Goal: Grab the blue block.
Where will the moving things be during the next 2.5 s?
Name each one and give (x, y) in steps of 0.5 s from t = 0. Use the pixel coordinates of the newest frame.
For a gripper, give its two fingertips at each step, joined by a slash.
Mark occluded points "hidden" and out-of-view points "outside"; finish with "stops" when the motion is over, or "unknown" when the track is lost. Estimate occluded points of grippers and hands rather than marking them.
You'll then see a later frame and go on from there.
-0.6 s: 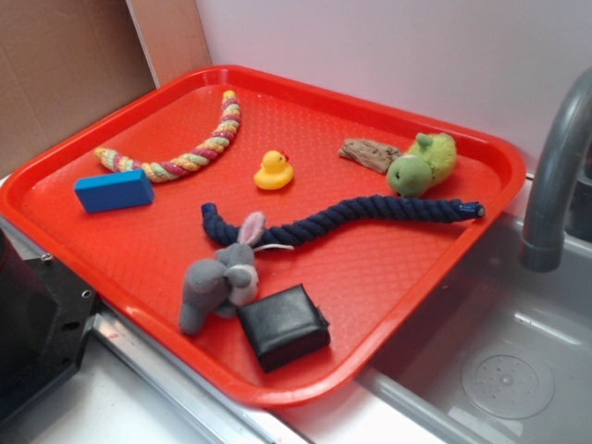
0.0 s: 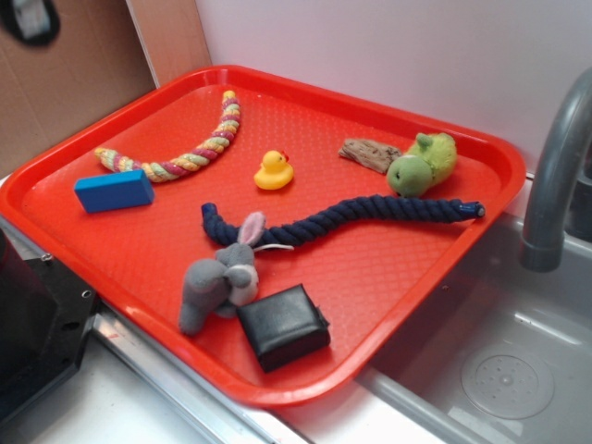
blue rectangular block: (114, 191) (114, 191) (113, 192) (110, 185) (93, 135) (75, 29)
robot's right gripper: outside/(30, 9) (29, 98)/(46, 129) (100, 151)/(106, 182) (118, 193)/(122, 220) (101, 135)/(109, 155) (70, 11)/(98, 15)

